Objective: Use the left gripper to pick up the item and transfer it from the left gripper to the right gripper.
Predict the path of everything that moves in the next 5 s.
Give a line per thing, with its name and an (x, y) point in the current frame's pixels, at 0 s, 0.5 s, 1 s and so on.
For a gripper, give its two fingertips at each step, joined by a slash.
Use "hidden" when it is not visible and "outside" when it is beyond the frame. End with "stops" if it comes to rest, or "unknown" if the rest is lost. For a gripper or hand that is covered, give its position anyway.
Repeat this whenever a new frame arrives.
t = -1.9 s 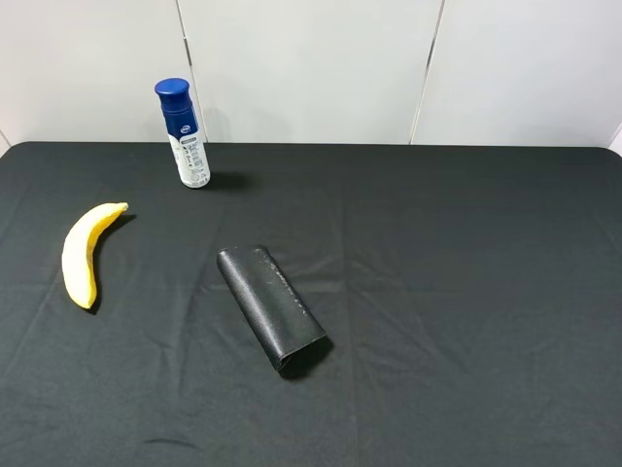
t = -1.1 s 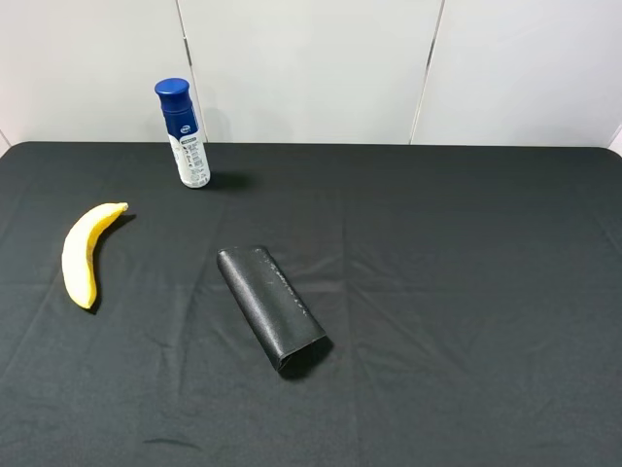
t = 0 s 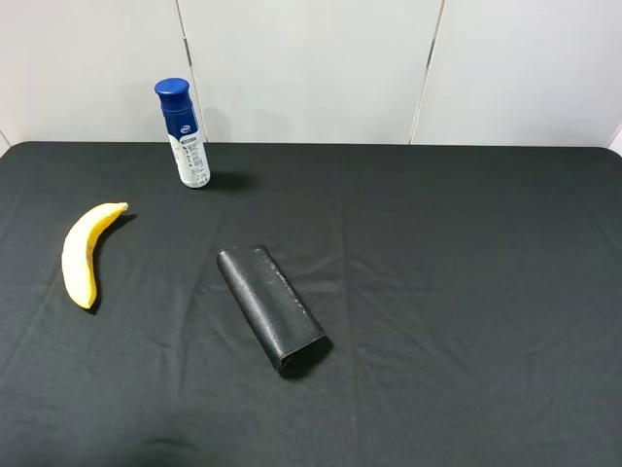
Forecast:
yellow banana: (85, 250) (85, 250) (85, 250) (85, 250) (85, 250) (93, 249) (88, 241) (73, 217) (57, 193) (145, 176) (238, 193)
left gripper: outside (57, 266)/(0, 285) (97, 277)/(16, 295) (117, 282)/(37, 301) (107, 287)/(60, 302) (96, 285)/(64, 294) (89, 280)/(58, 287) (65, 262)/(35, 265) (41, 244)/(12, 243) (112, 222)/(92, 212) (191, 232)/(176, 215)

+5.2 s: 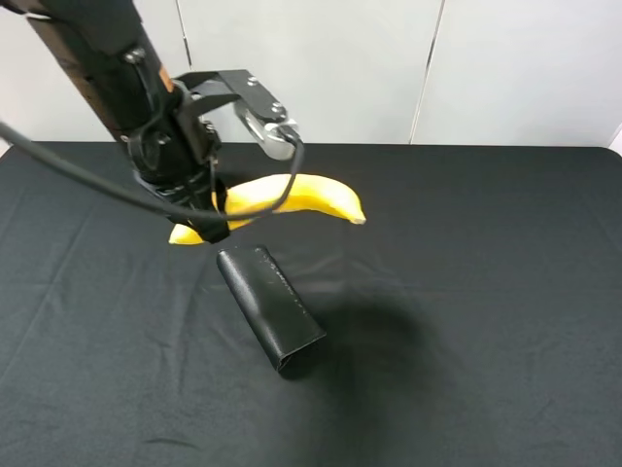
yellow banana: (272, 199) (301, 202) (305, 198) (307, 196) (310, 192) (310, 191) (308, 187) (308, 186) stops
left gripper: (221, 236)/(207, 218) (239, 247)/(230, 222) (243, 243)/(233, 218) (245, 241)/(236, 216) (248, 239)/(239, 212) (248, 238)/(239, 212) (248, 238)/(239, 212) (255, 247)/(234, 199) (240, 239)/(219, 177) (185, 184)/(170, 128) (146, 126)/(121, 83)
right gripper: outside (564, 213)/(617, 247) (441, 181)/(488, 216) (392, 178)/(429, 211) (339, 174)/(379, 202) (331, 179)/(371, 206) (342, 183)/(360, 198) (342, 184)/(359, 197) (342, 182)/(358, 196) (343, 178)/(358, 193) (345, 178)/(361, 193)

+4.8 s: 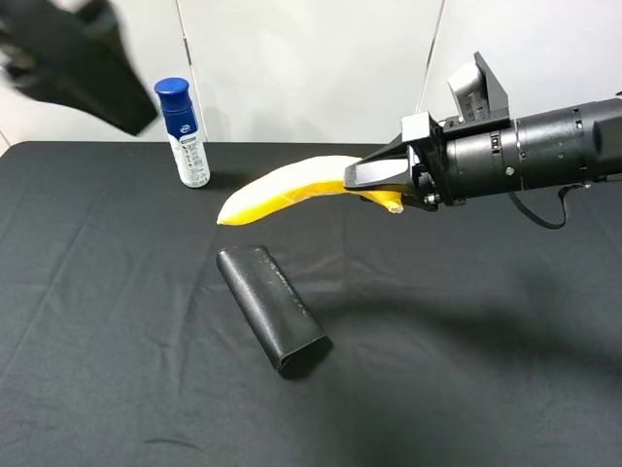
yellow banana: (308, 181) (309, 183) (310, 183) (310, 183) (315, 186) (321, 189) (377, 185) (431, 195) (447, 214) (446, 222) (445, 211)
right gripper: (345, 177)/(361, 193) (346, 179)/(361, 194) (346, 179)/(362, 195) (346, 179)/(362, 195) (350, 182)/(366, 197) (354, 185)/(371, 201) (407, 179)/(424, 198) (459, 186)/(476, 206) (474, 202)/(491, 222) (472, 209)/(489, 228) (466, 202)/(505, 235)

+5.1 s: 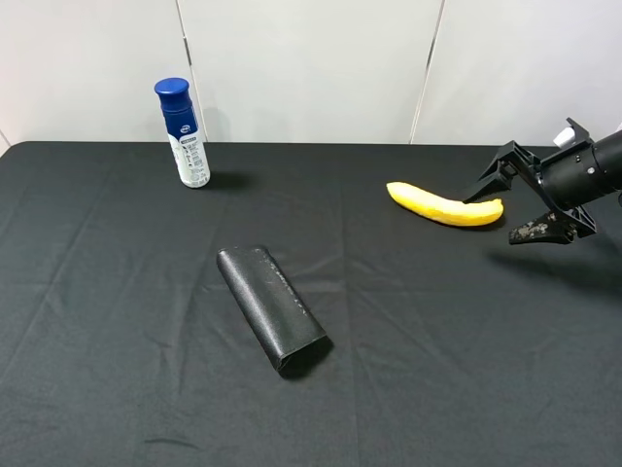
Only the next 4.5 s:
right gripper: (464, 199)/(510, 237) (470, 184)/(520, 223) (534, 142)/(602, 170) outside (615, 239)/(620, 277) outside outside outside outside outside

